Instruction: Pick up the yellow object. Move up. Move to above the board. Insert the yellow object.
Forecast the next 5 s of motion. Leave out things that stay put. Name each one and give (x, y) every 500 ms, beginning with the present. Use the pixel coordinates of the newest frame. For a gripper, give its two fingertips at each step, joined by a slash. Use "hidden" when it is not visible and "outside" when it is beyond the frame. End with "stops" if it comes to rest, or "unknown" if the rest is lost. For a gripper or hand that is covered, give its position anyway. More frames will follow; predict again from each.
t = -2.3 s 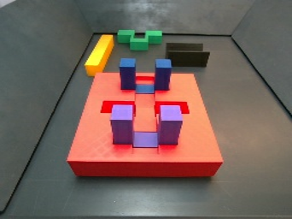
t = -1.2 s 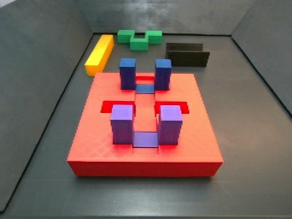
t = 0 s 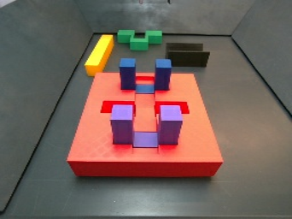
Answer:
gripper: (169, 1)/(142, 1) (168, 1)/(141, 1) (161, 13)/(135, 12) (152, 26)/(125, 24) (135, 33)/(107, 32) (119, 32)/(91, 30) (119, 37)/(92, 35) (116, 42)/(89, 40) (117, 45)/(91, 44) (118, 49)/(92, 48) (117, 54)/(92, 53)

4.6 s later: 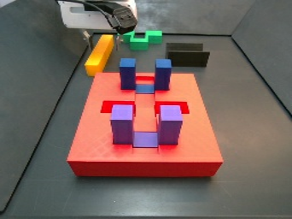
yellow bar: (100, 55) (100, 55) (101, 55) (100, 56) (98, 56) (95, 47) (86, 9) hidden hidden hidden hidden
gripper: (117, 50)/(92, 49) (117, 54)/(92, 53) (109, 54)/(97, 53) (107, 55)/(95, 55) (105, 55)/(93, 54) (104, 48)/(92, 47) (96, 6)/(82, 6) outside outside outside outside

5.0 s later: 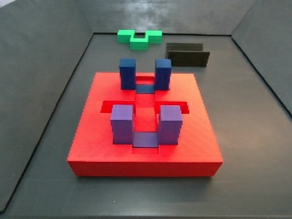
yellow bar: hidden (167, 24) (159, 60) (157, 67) (154, 70) (152, 76) (152, 85) (151, 94) (149, 100) (147, 106) (145, 109)
gripper: outside (175, 16)/(149, 15) (165, 50)/(141, 51) (169, 59)/(144, 59) (166, 59)/(143, 59) (157, 73)/(135, 72) (153, 80)/(131, 79) (160, 87)/(139, 85) (156, 92)/(136, 91) (154, 102)/(134, 101) (154, 101)/(134, 99)

